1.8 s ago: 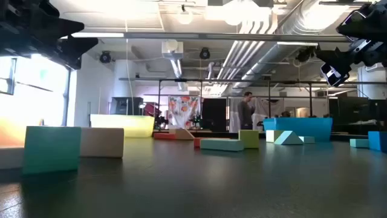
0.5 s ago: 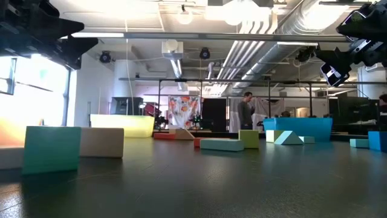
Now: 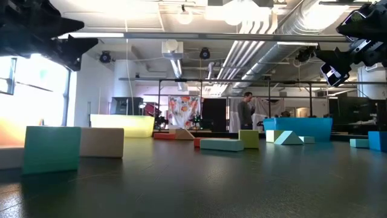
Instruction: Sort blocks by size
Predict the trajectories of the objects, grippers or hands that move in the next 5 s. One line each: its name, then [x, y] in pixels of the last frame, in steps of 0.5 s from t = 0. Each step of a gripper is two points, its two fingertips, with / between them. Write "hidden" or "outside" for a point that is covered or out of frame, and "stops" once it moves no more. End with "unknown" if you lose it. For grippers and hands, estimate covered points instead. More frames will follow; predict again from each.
large tan rectangular block: [99, 142] [99, 142] [99, 142] [99, 142] [99, 142] [99, 142] [99, 142] [106, 95] [99, 41] [37, 17] [15, 38]
left gripper: [84, 24]/[98, 41] [110, 22]/[117, 38] [137, 39]/[137, 50] [136, 75]/[136, 77] [107, 99]/[119, 102] [100, 100]/[121, 107] [100, 143]/[118, 139] [108, 105]/[119, 100] [104, 48]/[109, 47] [41, 23]/[50, 26] [15, 42]/[23, 44]

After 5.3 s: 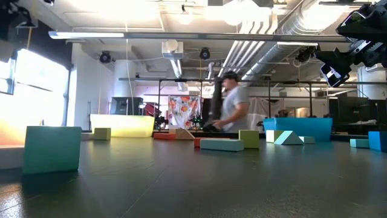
flat tan block: [84, 137] [84, 137] [84, 137] [84, 137] [84, 137] [84, 137] [84, 137] [84, 137] [94, 119] [114, 102] [119, 110]
left gripper: [0, 53]/[6, 56] outside outside [24, 72]/[43, 77] [86, 112]/[96, 114] [80, 131]/[96, 133] [77, 133]/[93, 133] [89, 140]/[86, 139] [95, 122]/[97, 121] [113, 104]/[116, 103] [120, 111]/[123, 110]

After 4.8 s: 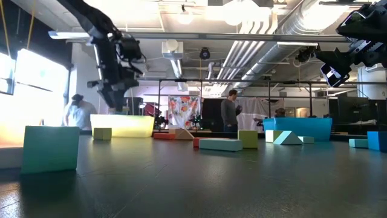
left gripper: [119, 112]/[120, 111] [121, 109]/[126, 108] [147, 91]/[154, 89] [173, 73]/[179, 70] [177, 68]/[180, 67] [181, 63]/[180, 64] [186, 51]/[181, 57] [187, 43]/[181, 52] [186, 46]/[180, 54] stops
right gripper: [336, 30]/[315, 54] [336, 30]/[315, 54] [336, 30]/[315, 54] [330, 29]/[311, 53] [313, 29]/[301, 50] [296, 28]/[292, 47] [277, 42]/[279, 57] [260, 57]/[265, 66] [254, 80]/[259, 81] [263, 107]/[266, 107] [273, 134]/[276, 132]

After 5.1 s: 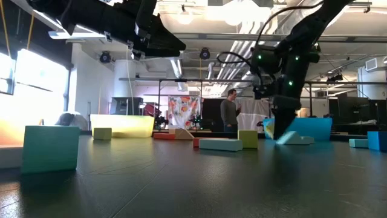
yellow-green cube: [275, 130] [290, 137] [291, 137] [293, 137] [297, 137] [282, 131] [275, 111] [283, 114] hidden hidden hidden
teal triangular block: [293, 139] [311, 139] stops
right gripper: [275, 140]/[278, 137] [273, 142]/[276, 140] [280, 135]/[282, 133] [289, 138]/[291, 137] [292, 139]/[294, 137] [276, 133]/[279, 131] [268, 109]/[276, 108] [274, 113]/[283, 113] [257, 102]/[263, 104] [235, 85]/[240, 87] [255, 84]/[258, 85]

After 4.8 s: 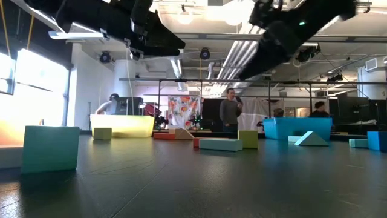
teal triangular block: [311, 139] [311, 139] [311, 139] [311, 139] [299, 126] [278, 104] [257, 82] [244, 61] [236, 41] [228, 21] hidden
left gripper: [186, 45]/[180, 53] [186, 45]/[180, 53] [186, 45]/[180, 53] [186, 45]/[180, 53] [187, 45]/[182, 52] [190, 43]/[185, 49] [192, 42]/[189, 46] [203, 39]/[200, 43] [219, 34]/[216, 40] [235, 29]/[231, 36] outside
right gripper: [238, 77]/[242, 79] [281, 95]/[281, 94] [323, 113]/[319, 110] [319, 133]/[315, 129] [303, 125]/[302, 124] [279, 98]/[282, 103] [255, 72]/[262, 81] [240, 51]/[248, 63] [232, 33]/[238, 46] [223, 16]/[228, 29] [222, 13]/[223, 25]

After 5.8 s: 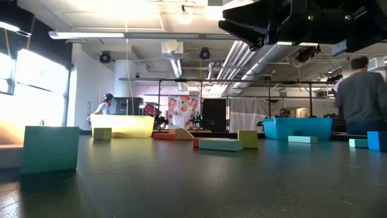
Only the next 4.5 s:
flat red block: [164, 136] [164, 136] [164, 136] [164, 136] [164, 136] [163, 136] [158, 137] [152, 138] [148, 138] [146, 138]
left gripper: outside outside [83, 55]/[78, 62] [113, 80]/[110, 84] [142, 106]/[142, 105] [165, 127]/[167, 123] [159, 130]/[162, 126] [154, 134]/[157, 129] [152, 142]/[155, 138] [154, 143]/[155, 140]
right gripper: [222, 13]/[218, 24] [222, 18]/[218, 27] [222, 21]/[218, 30] [221, 23]/[218, 33] [220, 26]/[217, 36] [219, 28]/[217, 38] [219, 30]/[217, 40] [219, 32]/[217, 42] stops

